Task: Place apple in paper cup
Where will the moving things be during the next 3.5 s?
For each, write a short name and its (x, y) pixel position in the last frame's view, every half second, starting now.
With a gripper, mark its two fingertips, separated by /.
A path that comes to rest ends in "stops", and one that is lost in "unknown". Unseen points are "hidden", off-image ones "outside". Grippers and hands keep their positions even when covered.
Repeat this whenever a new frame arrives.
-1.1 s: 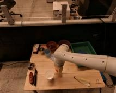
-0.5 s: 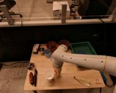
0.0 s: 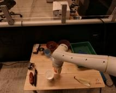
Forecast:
red apple: (57, 69) (56, 68) (53, 69) (50, 70) (49, 72) (49, 74) stops
robot's right gripper: (56, 69)/(56, 68) (55, 68)/(54, 67) (48, 69)/(48, 69) (50, 73)/(44, 68) (53, 75)/(42, 66) (54, 75)/(42, 66) stops

